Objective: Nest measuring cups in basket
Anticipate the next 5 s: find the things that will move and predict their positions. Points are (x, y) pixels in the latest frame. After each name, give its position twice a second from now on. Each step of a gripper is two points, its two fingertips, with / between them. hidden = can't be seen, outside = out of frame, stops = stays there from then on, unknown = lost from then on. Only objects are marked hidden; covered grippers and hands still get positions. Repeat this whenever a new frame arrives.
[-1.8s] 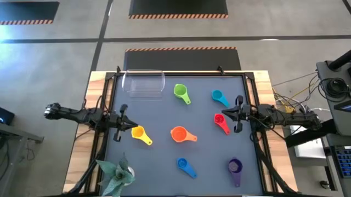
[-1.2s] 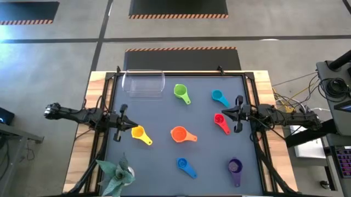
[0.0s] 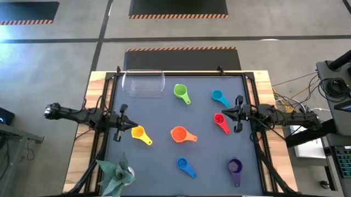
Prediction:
robot's left gripper: (138, 126)/(138, 126) (138, 126)/(138, 126) (138, 126)/(138, 126) (138, 126)/(138, 126) (138, 126)/(138, 126) (138, 126)/(138, 126) (138, 126)/(138, 126) (138, 126)/(138, 126) (138, 126)/(138, 126) (138, 126)/(138, 126) (131, 118)/(131, 118)

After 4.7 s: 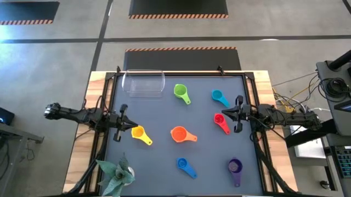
green measuring cup: (182, 93) (182, 93) (182, 93) (182, 93) (182, 93) (182, 93) (182, 93) (182, 93) (182, 94) (181, 95) (180, 120)
robot's left gripper: (138, 126)/(138, 126) (124, 113)/(124, 113) (143, 117)/(143, 117) (172, 100)/(172, 100) (180, 96)/(180, 96) (176, 99)/(176, 100) (178, 91)/(180, 95) (180, 94)/(182, 102) (181, 97)/(181, 101) (175, 99)/(175, 100) (181, 133)/(181, 133)

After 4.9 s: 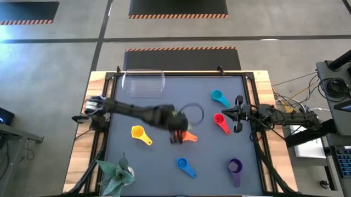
green measuring cup: (180, 119) (181, 124) (182, 129) (182, 133) stops
robot's left gripper: (178, 126)/(178, 126) (183, 134)/(183, 134) (183, 137)/(184, 138) (183, 135)/(184, 139) (186, 138)/(187, 143) (174, 133)/(175, 138) (165, 127)/(165, 132) stops

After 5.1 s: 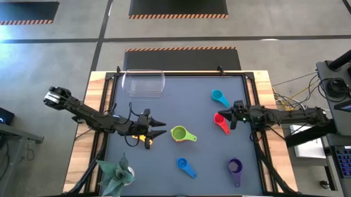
robot's right gripper: (218, 113)/(218, 113) (215, 115)/(215, 115) (214, 138)/(214, 138) (198, 150)/(198, 150) (211, 148)/(211, 148) (229, 155)/(229, 155) (224, 169)/(224, 169) (230, 158)/(230, 158) (242, 148)/(242, 148) (245, 146)/(245, 146) (240, 151)/(240, 151)

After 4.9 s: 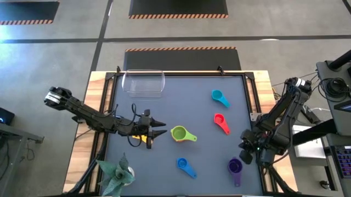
purple measuring cup: (236, 171) (236, 171) (237, 170) (239, 169) (227, 158) (206, 141) (195, 135) (189, 135) (184, 135) stops
robot's left gripper: (166, 125)/(167, 130) (166, 125)/(167, 130) (166, 125)/(167, 130) (166, 125)/(167, 130) (166, 125)/(167, 130) (166, 126)/(167, 131) (161, 126)/(161, 131) (160, 124)/(160, 129) (159, 118)/(159, 124) (155, 114)/(156, 120) (151, 118)/(152, 122)
robot's right gripper: (240, 149)/(240, 149) (240, 162)/(241, 161) (239, 166)/(241, 159) (239, 166)/(240, 161) (232, 156)/(232, 156) (203, 131)/(203, 131) (183, 126)/(183, 126) (179, 126)/(179, 126) (179, 125)/(179, 124) (180, 126)/(178, 121) (185, 123)/(184, 117)

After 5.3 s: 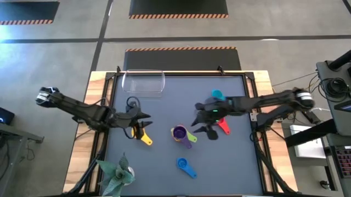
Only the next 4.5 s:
yellow measuring cup: (141, 135) (141, 135) (141, 135) (141, 135) (148, 134) (165, 129) (179, 134) (183, 132) stops
robot's left gripper: (151, 117)/(152, 122) (144, 121)/(145, 126) (136, 122)/(137, 126) (136, 125)/(137, 129) (141, 126)/(141, 126) (160, 118)/(160, 118) (177, 126)/(177, 126) (177, 125)/(178, 126) (174, 119)/(175, 123) (166, 109)/(167, 112)
robot's right gripper: (193, 131)/(191, 126) (202, 120)/(201, 116) (199, 121)/(198, 117) (197, 122)/(197, 119) (197, 122)/(197, 119) (198, 122)/(197, 119) (204, 119)/(204, 117) (205, 119)/(205, 117) (205, 115)/(206, 113) (211, 109)/(212, 107)

